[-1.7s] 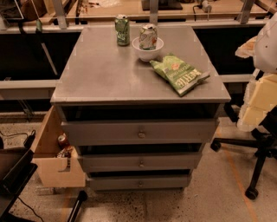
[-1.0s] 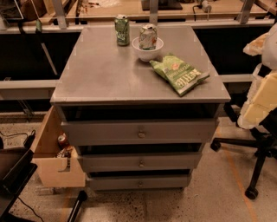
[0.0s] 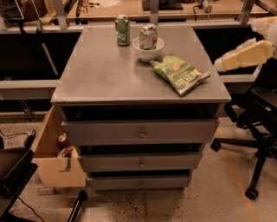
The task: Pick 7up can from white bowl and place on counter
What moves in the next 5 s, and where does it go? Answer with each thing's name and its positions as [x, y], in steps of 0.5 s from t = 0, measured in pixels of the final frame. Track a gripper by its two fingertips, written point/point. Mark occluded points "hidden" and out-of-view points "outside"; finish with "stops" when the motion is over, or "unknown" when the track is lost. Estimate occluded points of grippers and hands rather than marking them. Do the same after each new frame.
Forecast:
robot gripper with yellow fingers: [216, 66]/[252, 25] [213, 53]/[254, 19] [210, 40]/[256, 13] [189, 34]/[233, 11] [171, 34]/[210, 13] [165, 36]/[202, 19] [162, 36]/[198, 20] [157, 34]/[191, 18] [147, 32]/[175, 15] [143, 33]/[168, 18] [139, 33]/[162, 22]

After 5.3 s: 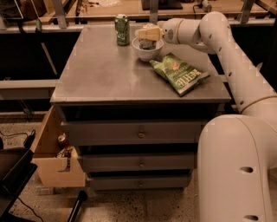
white and green 7up can: [148, 39] [149, 37] [148, 37] [148, 34] [150, 25] [146, 19] [135, 19] [117, 25] [106, 31] [104, 42] [103, 52]
robot gripper with yellow fingers: [136, 34]/[157, 24] [138, 32]/[149, 25] [138, 31]/[146, 26] [138, 28]/[145, 22] [138, 19]/[146, 12] [133, 12]/[141, 6] [122, 13]/[129, 6] [104, 21]/[113, 12] [93, 28]/[103, 18] [92, 39]/[101, 29] [91, 48]/[100, 39]

